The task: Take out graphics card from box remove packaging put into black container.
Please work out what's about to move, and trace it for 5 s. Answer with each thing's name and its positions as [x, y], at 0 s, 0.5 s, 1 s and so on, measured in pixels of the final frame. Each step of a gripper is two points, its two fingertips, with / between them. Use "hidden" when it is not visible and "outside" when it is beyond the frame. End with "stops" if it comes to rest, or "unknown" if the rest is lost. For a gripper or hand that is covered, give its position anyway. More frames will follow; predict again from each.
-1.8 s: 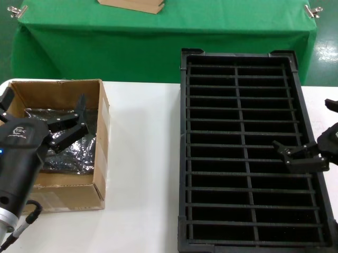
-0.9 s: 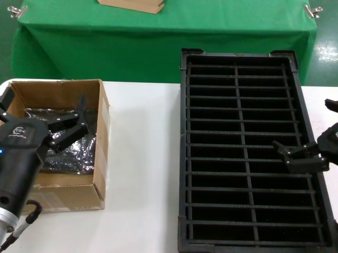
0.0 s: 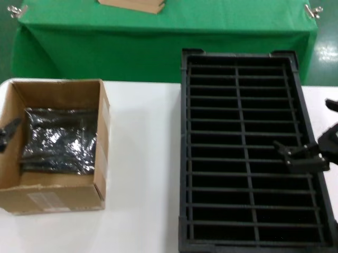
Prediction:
robot's left gripper: outside/[15, 118] outside/[10, 148] outside/[36, 116] outside/[35, 124] [30, 103]/[51, 147] [43, 115]/[56, 160] [38, 114]/[47, 160] [36, 113]/[45, 159] [36, 115]/[46, 160] [40, 117]/[50, 161] [37, 118]/[49, 161]

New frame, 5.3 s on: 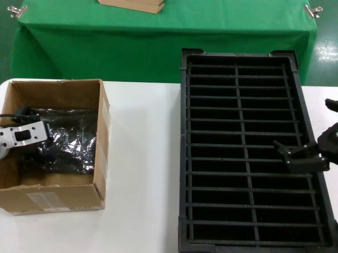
graphics card: [63, 136] [65, 133] [68, 128] [69, 125] [71, 120] [73, 114] [72, 101] [72, 81] [76, 70] [80, 59] [81, 54]
translucent anti-static bag: [61, 137] [63, 133] [66, 128] [67, 125] [70, 120] [72, 114] [70, 101] [68, 81] [71, 69] [75, 57] [77, 52]
dark shiny bagged card: [59, 147] [59, 147] [59, 147] [60, 146] [63, 145] [66, 144] stops
robot's left gripper: [38, 118]/[49, 157] [40, 117]/[50, 148] [45, 121]/[50, 135] [52, 126]/[53, 131] [54, 112]/[55, 114] [62, 100]/[64, 103] [46, 92]/[48, 95] [32, 65]/[34, 67] [24, 44]/[26, 47] [36, 23]/[39, 26] [51, 30]/[53, 33]
robot's right gripper: [276, 144]/[327, 104] [276, 144]/[327, 104] [276, 144]/[327, 104] [276, 144]/[327, 104] [276, 144]/[327, 104] [276, 144]/[327, 104] [276, 144]/[327, 104] [276, 144]/[327, 104] [276, 144]/[327, 104] [271, 135]/[322, 94] [167, 102]/[209, 48]

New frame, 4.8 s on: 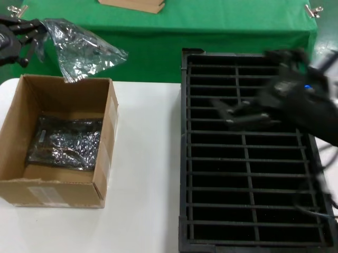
graphics card: [82, 52] [81, 57] [80, 62] [79, 66] [83, 61] [87, 59] [82, 59] [87, 57] [96, 53] [100, 54] [102, 57]
translucent anti-static bag: [78, 50] [76, 55] [75, 60] [74, 63] [78, 59] [82, 57] [77, 57] [82, 55] [89, 53] [94, 54] [96, 59]
robot's left gripper: [46, 23]/[48, 26] [54, 35]/[57, 37] [40, 31]/[42, 34] [40, 34]/[43, 37] [43, 29]/[46, 32] [47, 26]/[49, 29] [41, 27]/[43, 30] [47, 26]/[49, 29] [55, 26]/[57, 29] [53, 28]/[56, 31] [60, 30]/[63, 33]
robot's right gripper: [218, 105]/[265, 57] [102, 125]/[138, 66] [78, 122]/[108, 73] [87, 89]/[104, 62] [99, 80]/[104, 72] [90, 80]/[92, 77] [93, 71]/[95, 68] [100, 65]/[101, 62] [103, 62]/[108, 55] [103, 67]/[117, 46] [101, 67]/[115, 47]

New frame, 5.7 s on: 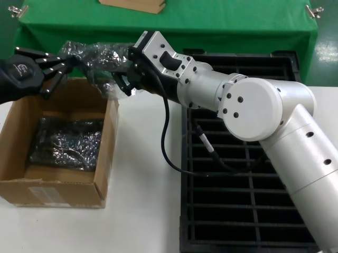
graphics card: [105, 62] [97, 60] [93, 53] [100, 42] [128, 64] [187, 96] [222, 114] [228, 130] [235, 145] [235, 152] [234, 155]
translucent anti-static bag: [99, 66] [91, 64] [84, 58] [70, 49] [53, 46] [52, 39] [58, 38] [53, 40] [49, 41] [44, 44] [41, 45]
robot's left gripper: [74, 58]/[76, 61] [63, 56]/[65, 59] [58, 48]/[60, 51] [37, 44]/[39, 47] [15, 45]/[17, 47] [9, 39]/[12, 42] [25, 38]/[28, 40] [20, 41]/[23, 44] [10, 46]/[13, 48] [5, 48]/[8, 50] [3, 51]/[6, 53]
robot's right gripper: [107, 61]/[112, 54] [106, 63]/[110, 56] [103, 60]/[107, 53] [108, 45]/[113, 37] [138, 64]/[140, 54] [200, 89]/[199, 80] [224, 106]/[223, 97] [230, 131]/[229, 124] [231, 139]/[232, 132] [231, 148]/[231, 140] [229, 152]/[229, 145]

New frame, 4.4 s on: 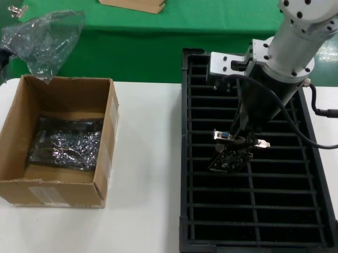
graphics card: [234, 151] [236, 154] [228, 160] [222, 159] [224, 155] [224, 155] [220, 159] [216, 162] [213, 164] stops
translucent anti-static bag: [44, 43] [42, 45] [37, 48] [36, 50] [40, 51] [40, 51] [43, 50] [45, 50] [52, 51] [85, 60] [151, 84]
robot's left gripper: [6, 48]/[9, 50] [4, 50]/[7, 52] outside/[1, 56] outside [0, 54]/[3, 56] [1, 54]/[3, 57] [2, 54]/[5, 57] [5, 54]/[8, 56] [14, 53]/[16, 55] [46, 56]/[49, 59] [124, 85]/[125, 88]
robot's right gripper: [231, 146]/[231, 139] [231, 150]/[231, 143] [221, 158]/[220, 151] [214, 158]/[213, 151] [216, 152]/[216, 145] [217, 153]/[216, 146] [217, 156]/[215, 143] [217, 155]/[215, 142] [207, 114]/[207, 110] [176, 55]/[176, 52] [183, 48]/[184, 45]

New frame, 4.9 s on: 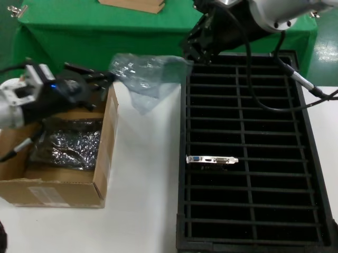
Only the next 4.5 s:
translucent anti-static bag: [149, 79] [161, 106] [163, 122] [152, 122] stops
robot's left gripper: [113, 76]/[115, 78] [139, 118]/[139, 121] [134, 118]/[135, 122] [130, 118]/[131, 135] [118, 74]/[127, 113] [98, 26]/[122, 81] [94, 38]/[122, 93] [87, 64]/[122, 108] [76, 89]/[118, 124] unknown
robot's right gripper: [181, 48]/[182, 45] [187, 48]/[188, 45] [187, 50]/[188, 47] [180, 63]/[181, 60] [177, 69]/[180, 61] [175, 54]/[183, 32] [163, 66]/[181, 22] [151, 85]/[181, 35] [165, 94]/[206, 52] unknown

